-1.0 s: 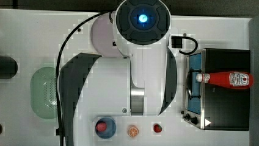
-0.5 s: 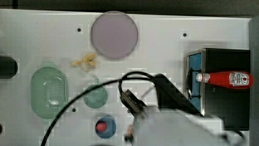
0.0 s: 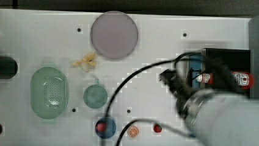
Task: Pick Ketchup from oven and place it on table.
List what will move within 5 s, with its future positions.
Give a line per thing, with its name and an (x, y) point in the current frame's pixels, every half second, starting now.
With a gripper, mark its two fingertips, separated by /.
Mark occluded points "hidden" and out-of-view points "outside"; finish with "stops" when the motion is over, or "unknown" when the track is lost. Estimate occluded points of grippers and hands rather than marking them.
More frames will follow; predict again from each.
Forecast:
red ketchup bottle: (227, 79) (227, 79) (227, 79) (227, 79) (228, 77) (230, 74) (229, 68) (229, 65) hidden hidden hidden
gripper: (187, 108)/(169, 80) (224, 103)/(217, 79) (245, 95)/(242, 72) (241, 87)/(242, 65) (233, 87)/(234, 68) (235, 87)/(236, 72) (242, 82)/(241, 66) (217, 59)/(211, 39) (149, 56)/(136, 40) (140, 77)/(130, 66) (146, 86)/(137, 76)

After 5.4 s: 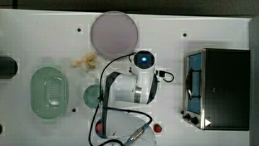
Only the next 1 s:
gripper: (147, 88)/(136, 76) (143, 87)/(130, 73) (156, 51)/(134, 27)

